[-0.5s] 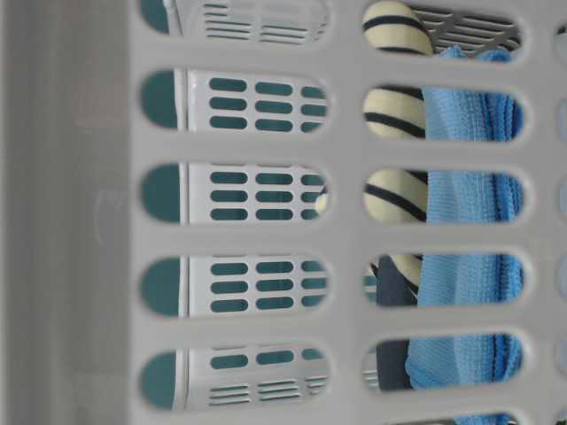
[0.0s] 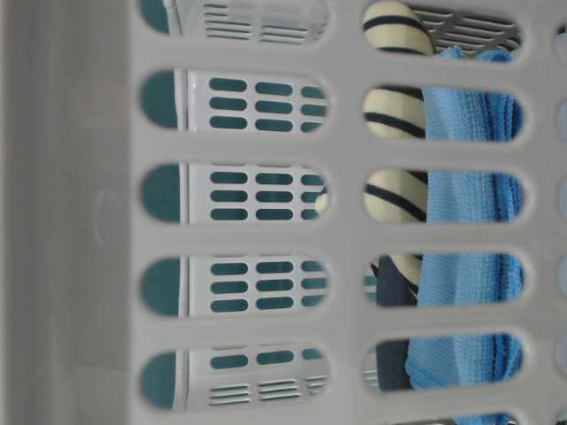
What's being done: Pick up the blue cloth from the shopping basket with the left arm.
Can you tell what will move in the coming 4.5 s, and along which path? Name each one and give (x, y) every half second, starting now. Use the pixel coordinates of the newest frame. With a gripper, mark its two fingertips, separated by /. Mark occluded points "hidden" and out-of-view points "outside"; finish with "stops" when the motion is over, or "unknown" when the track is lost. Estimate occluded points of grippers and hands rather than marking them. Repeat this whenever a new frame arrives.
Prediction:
blue cloth: (470, 236) (470, 236) (470, 236) (470, 236) (473, 237) (357, 227) (128, 246) hidden hidden (93, 261)
gripper: outside outside outside (430, 234)/(435, 256) (518, 228)/(516, 251) (372, 218)/(368, 241) (124, 221)/(122, 243) outside outside outside

